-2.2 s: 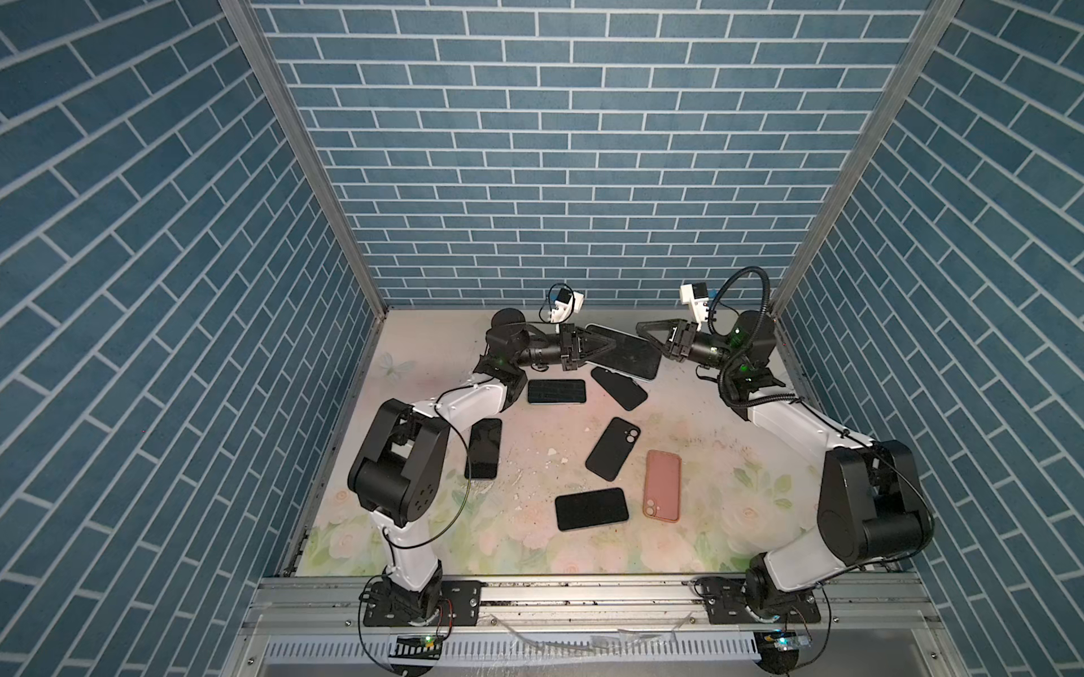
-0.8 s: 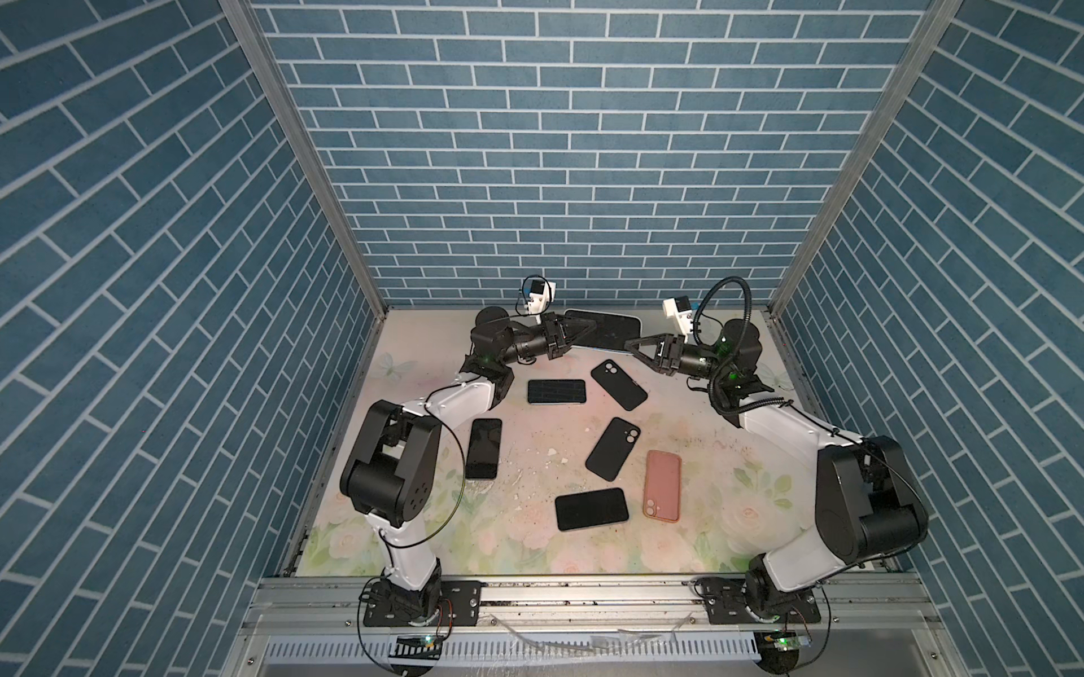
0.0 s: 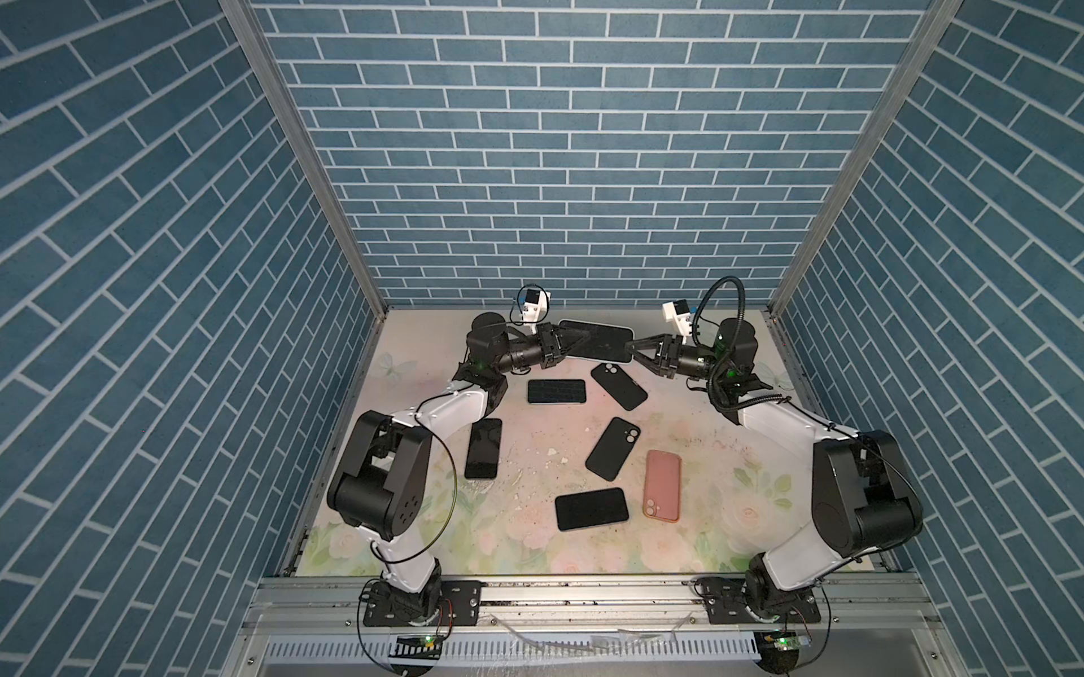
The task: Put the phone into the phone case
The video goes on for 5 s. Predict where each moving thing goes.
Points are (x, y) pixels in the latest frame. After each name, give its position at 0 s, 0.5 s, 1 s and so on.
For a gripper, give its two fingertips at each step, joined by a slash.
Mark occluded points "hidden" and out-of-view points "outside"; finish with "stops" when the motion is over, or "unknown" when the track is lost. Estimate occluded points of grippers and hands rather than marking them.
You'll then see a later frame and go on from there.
black phone in case: (594, 340) (586, 349) (508, 355) (493, 377) (498, 384) stops
robot's left gripper: (588, 335)/(588, 334) (578, 343)/(579, 342) (505, 351)/(508, 350) (490, 373)/(493, 372) (476, 381)/(489, 374) (456, 384)/(475, 375) (476, 352)/(510, 345) (489, 389)/(527, 380) (469, 406)/(509, 392) (461, 412)/(502, 399) (463, 412)/(504, 399)
robot's right gripper: (625, 345)/(625, 349) (621, 340)/(621, 343) (623, 350)/(626, 354) (622, 356)/(626, 359) (621, 357)/(625, 361) (622, 361)/(626, 365) (627, 378)/(641, 380) (603, 379)/(618, 370) (581, 380)/(589, 357) (564, 404)/(567, 380) (562, 406)/(565, 380)

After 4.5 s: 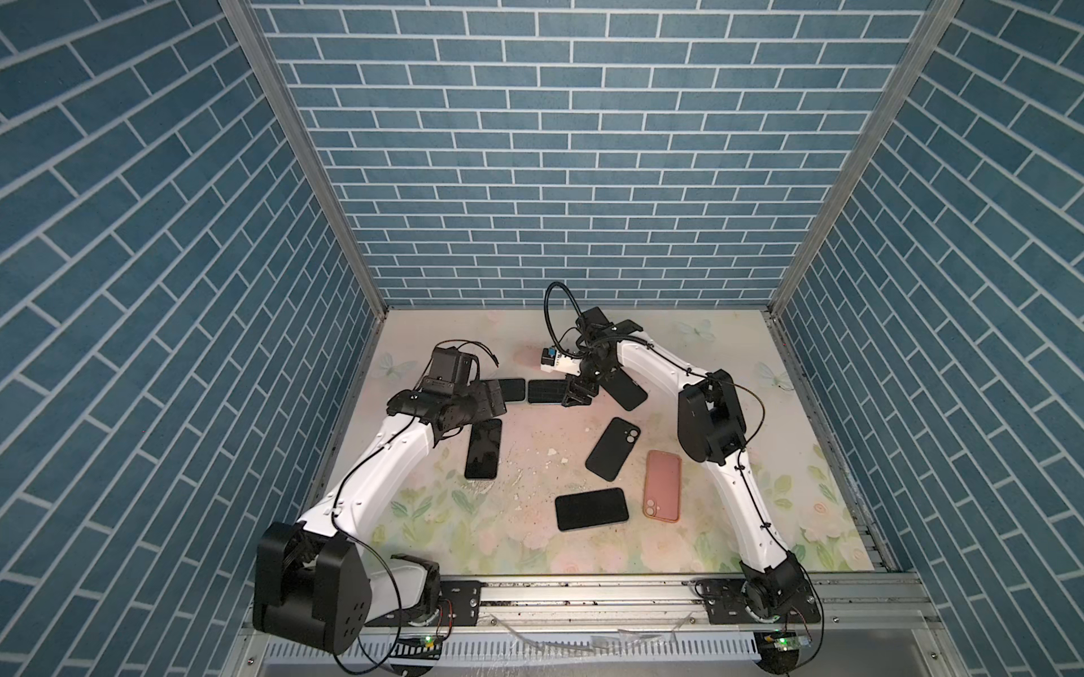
black phone: (557, 391) (557, 391) (556, 392) (563, 424) stops
robot's left gripper: (460, 412)/(501, 399) (462, 412)/(503, 399) (464, 412)/(505, 400) (475, 413)/(514, 402) (506, 435)/(537, 418) (525, 436)/(552, 420) (523, 428)/(550, 412) (523, 428)/(550, 412) (524, 429)/(551, 412) (530, 426)/(555, 408) (537, 427)/(558, 409)
robot's right gripper: (564, 404)/(568, 380) (562, 405)/(565, 380) (563, 406)/(564, 384) (572, 439)/(571, 414) (573, 445)/(574, 419) (571, 445)/(572, 419) (577, 443)/(581, 413) (574, 407)/(591, 395) (575, 425)/(600, 424) (568, 421)/(592, 424) (571, 413)/(593, 418)

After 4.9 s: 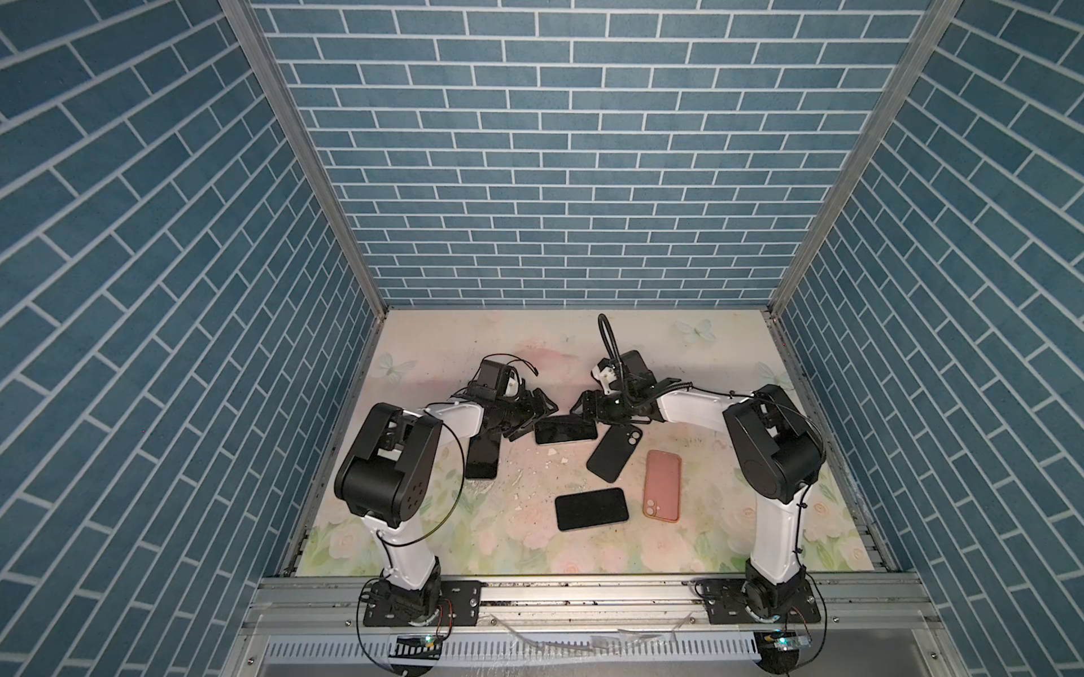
black phone: (566, 428) (570, 424) (573, 421) (574, 410) (582, 378) (603, 338) (618, 335) (620, 339) (660, 371) (686, 392) (686, 395)
robot's left gripper: (536, 426)/(558, 408) (549, 407)/(567, 391) (566, 417)/(574, 410) (567, 417)/(570, 414) (571, 357)/(574, 355) (587, 333)/(589, 331) (602, 332)/(603, 330) (597, 339)/(604, 326) (558, 334)/(585, 333) (576, 358)/(599, 368) (580, 362)/(601, 377)
robot's right gripper: (570, 414)/(593, 419) (573, 409)/(594, 416) (575, 408)/(595, 415) (591, 397)/(610, 406) (638, 341)/(657, 347) (641, 351)/(643, 354) (638, 339)/(637, 340) (633, 341)/(633, 342) (671, 373)/(673, 374) (687, 397)/(689, 398) (687, 398)/(689, 399)

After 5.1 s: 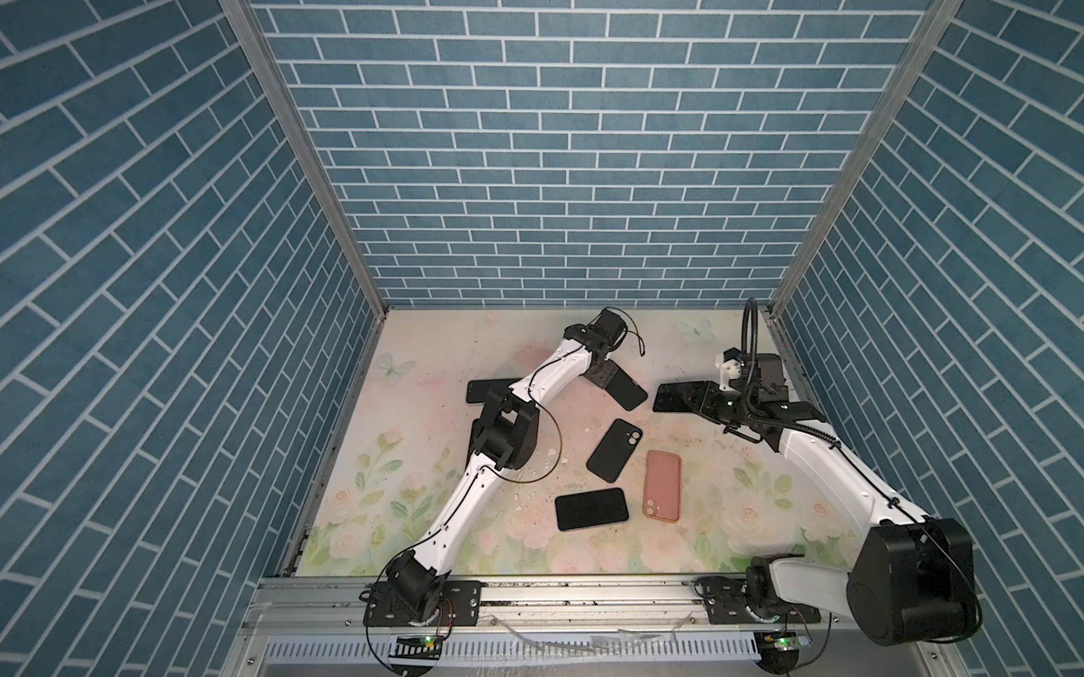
black phone: (686, 396) (686, 397) (684, 398) (681, 398) (678, 401) (647, 388) (617, 386) (588, 384) (584, 383) (578, 383) (576, 384)
black phone case: (618, 384) (593, 389) (575, 395) stops
robot's left gripper: (580, 363)/(601, 377) (568, 373)/(581, 381) (534, 397)/(549, 401) (533, 391)/(548, 393) (541, 391)/(546, 392) (546, 395)/(548, 395) (529, 394)/(556, 387) (537, 392)/(563, 374) (543, 391)/(566, 371) stops
robot's right gripper: (687, 399)/(689, 400) (689, 399)/(691, 400) (687, 401)/(689, 402) (685, 403)/(687, 404) (683, 403)/(685, 404) (656, 389)/(657, 389) (618, 382)/(619, 383) (597, 383)/(599, 384) (594, 382)/(595, 383) (586, 384)/(587, 385) (582, 384)/(583, 385)

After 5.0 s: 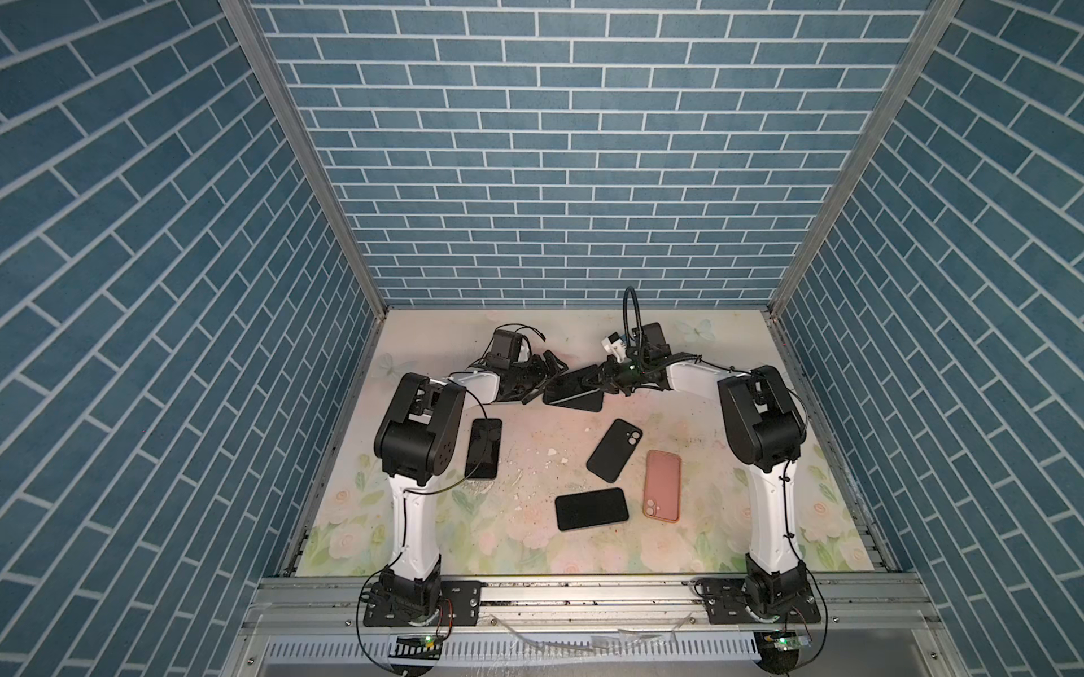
robot's left gripper: (545, 389)/(568, 368) (545, 390)/(566, 368) (544, 395)/(566, 373) (554, 408)/(576, 384) (546, 407)/(572, 386) (547, 407)/(571, 389) (556, 401)/(578, 383) (559, 400)/(571, 390) (557, 399)/(565, 396) (546, 399)/(558, 396) (530, 406)/(561, 391)
robot's right gripper: (582, 384)/(583, 385) (582, 386)/(583, 387) (583, 390)/(589, 393) (586, 390)/(602, 393) (596, 393)/(617, 393) (603, 392)/(617, 391) (608, 393)/(617, 392) (606, 393)/(617, 393) (606, 394)/(618, 393) (613, 392)/(628, 393) (618, 375)/(635, 377)

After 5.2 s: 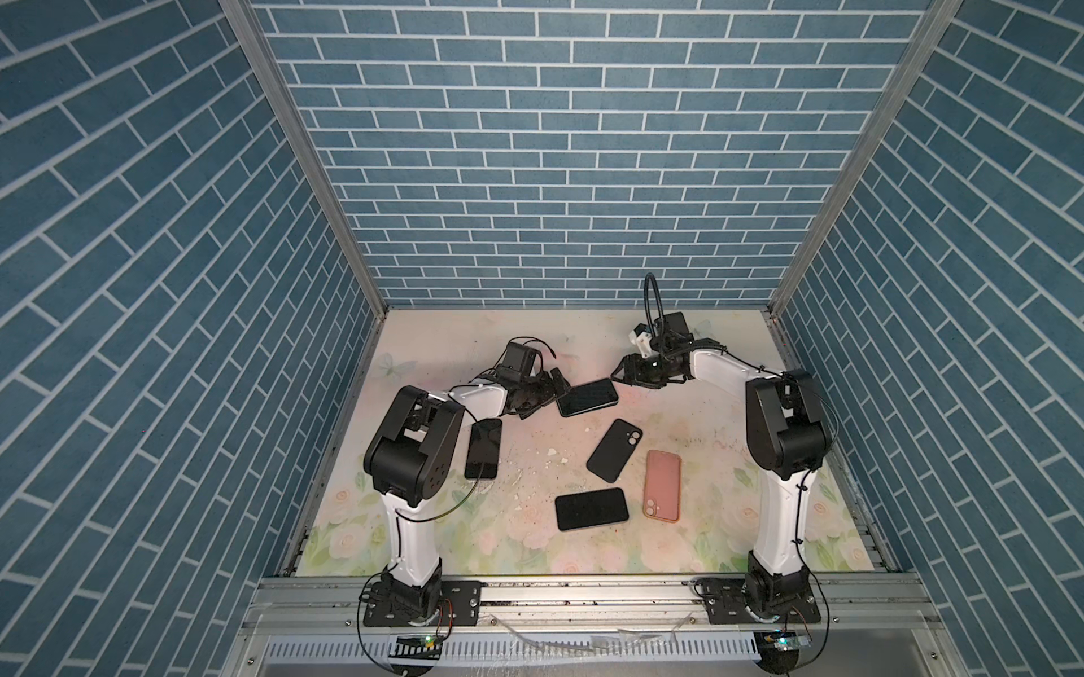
black phone: (588, 396) (586, 395) (582, 394) (578, 393) (579, 392) (578, 391) (578, 387) (600, 348) (621, 313) stops
black phone case: (588, 398) (586, 397) (582, 396) (578, 396) (579, 396) (578, 394) (578, 390) (600, 350) (621, 315) stops
robot's left gripper: (541, 404)/(569, 386) (556, 399)/(579, 380) (558, 396)/(578, 377) (563, 401)/(577, 386) (567, 401)/(578, 390) (574, 395)/(578, 390) (576, 393)/(579, 390) (603, 339)/(605, 337) (618, 313)/(619, 310) stops
robot's right gripper: (612, 377)/(628, 380) (599, 388)/(613, 392) (595, 390)/(605, 396) (596, 389)/(602, 393) (600, 391)/(603, 393) (599, 389)/(603, 391) (629, 347)/(637, 353) (681, 331)/(688, 337) (688, 308)/(685, 315) (666, 311)/(660, 319) (659, 304)/(655, 308)

